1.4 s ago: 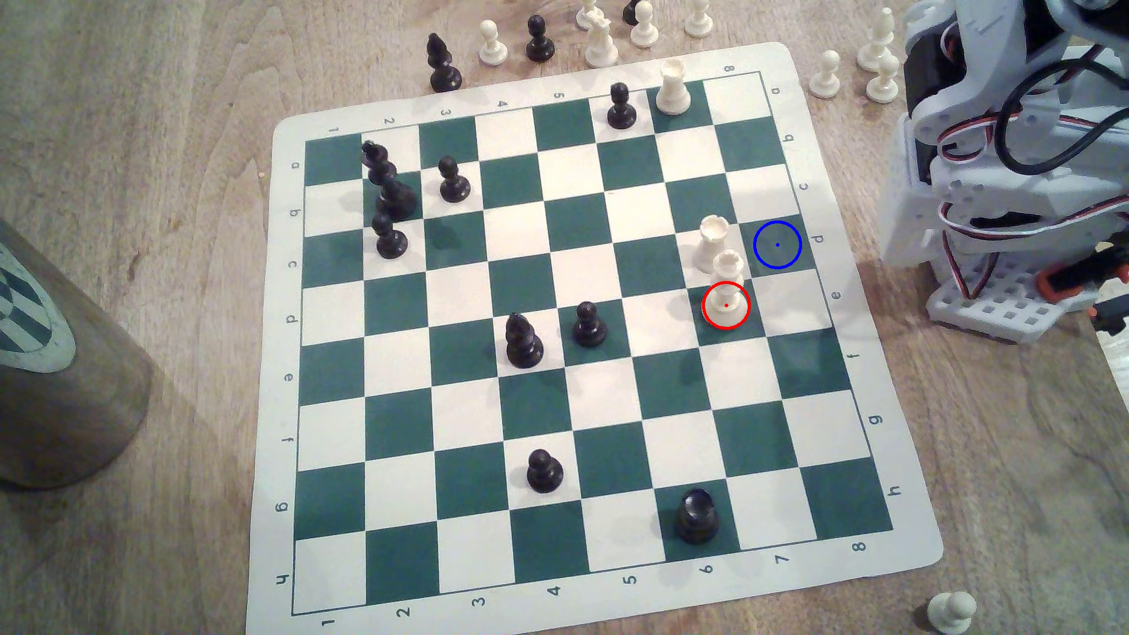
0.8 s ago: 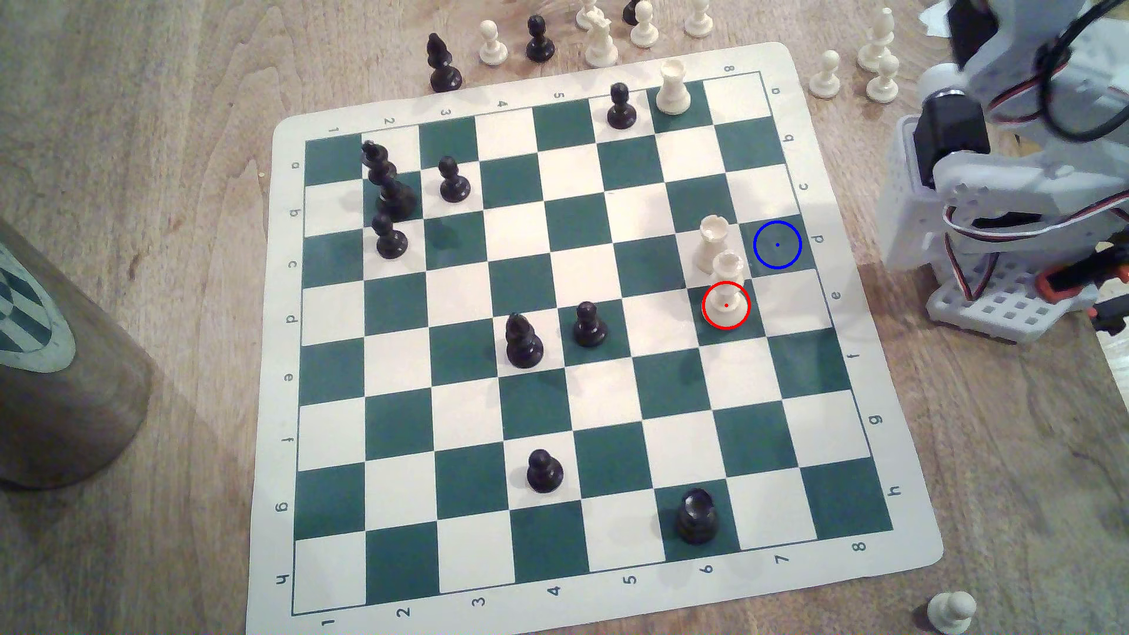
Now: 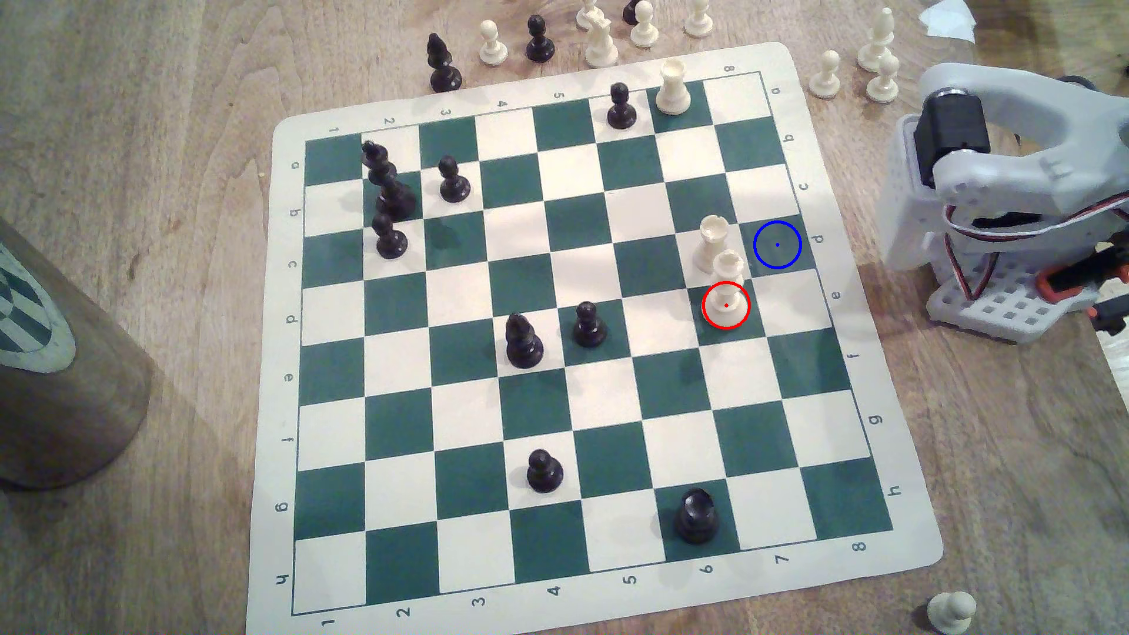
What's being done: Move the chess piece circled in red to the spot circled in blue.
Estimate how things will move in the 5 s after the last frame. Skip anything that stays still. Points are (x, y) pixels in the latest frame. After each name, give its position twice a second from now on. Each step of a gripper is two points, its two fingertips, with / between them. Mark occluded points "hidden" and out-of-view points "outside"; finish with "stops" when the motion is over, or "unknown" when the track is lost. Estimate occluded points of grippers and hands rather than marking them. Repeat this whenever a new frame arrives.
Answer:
white chess king: (727, 291) (727, 291) (727, 291) (727, 291) (727, 291) (727, 291) (727, 291) (727, 291) (729, 288) (732, 286) (742, 273)
white gripper with orange tips: outside outside (721, 137)/(738, 173) (740, 220)/(750, 278) (747, 252)/(757, 307) (736, 262)/(741, 310) (734, 270)/(737, 317) (725, 273)/(722, 305) (728, 282)/(724, 303) (732, 284)/(730, 307) (742, 269)/(741, 290)

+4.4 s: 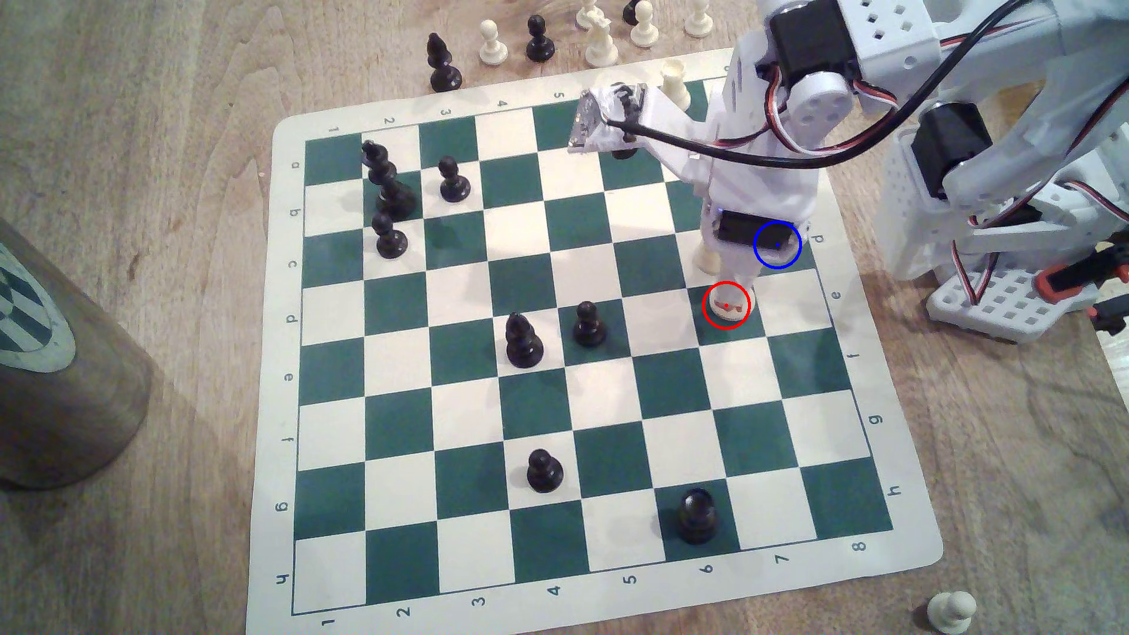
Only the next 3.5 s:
white chess king: (730, 288) (737, 280) (760, 245) (779, 214) (783, 201) (780, 204) (772, 223) (771, 226)
white gripper with orange tips: (730, 286)/(729, 309) (737, 279)/(736, 300) (759, 230)/(760, 251) (776, 189)/(779, 210) (777, 182)/(777, 202) (772, 185)/(770, 204) (763, 197)/(760, 215) (762, 199)/(759, 217)

